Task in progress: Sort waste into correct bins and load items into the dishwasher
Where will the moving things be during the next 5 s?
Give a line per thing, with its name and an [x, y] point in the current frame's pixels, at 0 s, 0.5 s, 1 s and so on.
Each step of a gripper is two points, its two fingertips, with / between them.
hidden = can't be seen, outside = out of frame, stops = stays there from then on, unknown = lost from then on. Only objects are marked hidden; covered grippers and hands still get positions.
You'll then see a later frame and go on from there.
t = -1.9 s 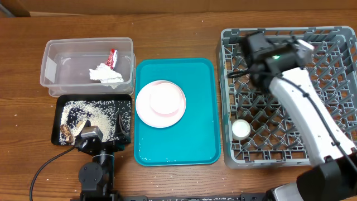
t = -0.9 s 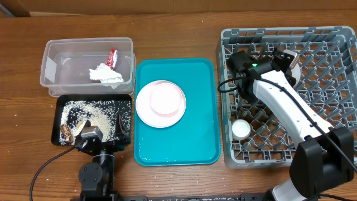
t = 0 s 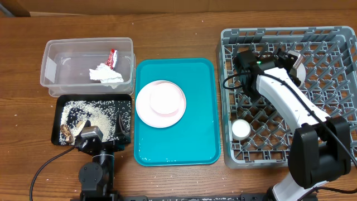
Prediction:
grey bowl: [293, 69] [295, 70] [289, 74] [274, 87] [267, 92] stops
small pink bowl: [166, 99] [166, 99] [166, 99] [166, 99] [166, 99] [166, 101] [184, 87] [269, 75] [322, 82] [318, 86] [313, 86]
robot's right gripper: [302, 85]/[302, 85] [304, 82]/[304, 82] [296, 84]/[297, 84] [272, 94]/[283, 95] [194, 85]/[216, 85] [176, 104]/[186, 103] [196, 94]/[196, 94] [300, 81]/[301, 81] [331, 103]/[331, 103] [325, 100]/[325, 100] [323, 96]/[323, 96]

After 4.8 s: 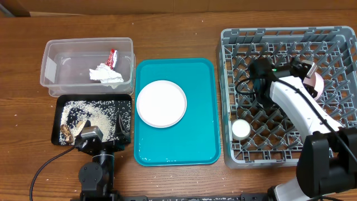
small pink bowl: [312, 85] [315, 87] [318, 89] [310, 88] [320, 89] [308, 87] [308, 86] [313, 87] [302, 93] [295, 97] [293, 98]
robot's right gripper: [319, 97]/[319, 97] [325, 95]/[325, 95] [329, 98]/[329, 98] [316, 94]/[316, 94] [328, 94]/[328, 94] [317, 93]/[317, 93] [317, 92]/[317, 92] [326, 93]/[326, 93] [309, 93]/[313, 92] [277, 82]/[298, 82] [197, 79]/[210, 78]

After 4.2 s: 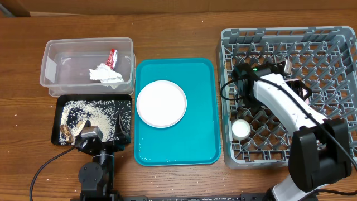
pale pink plate: [161, 104] [161, 104] [161, 104] [167, 99] [180, 86] [269, 61] [326, 65] [333, 80] [315, 79] [301, 76] [301, 79]
robot's right gripper: [296, 97]/[313, 94] [247, 69]/[265, 70] [180, 98]/[191, 96] [188, 107]/[190, 107] [209, 88]/[209, 88] [302, 72]/[302, 72] outside outside [318, 86]/[331, 87] [296, 85]/[314, 86] [229, 78]/[264, 90]

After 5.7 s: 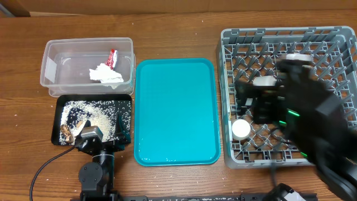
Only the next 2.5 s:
robot's right gripper: [242, 82]/[281, 83] [281, 90]/[320, 90] [263, 112]/[296, 108] [254, 116]/[284, 113] [254, 113]/[283, 110] [252, 115]/[281, 113]

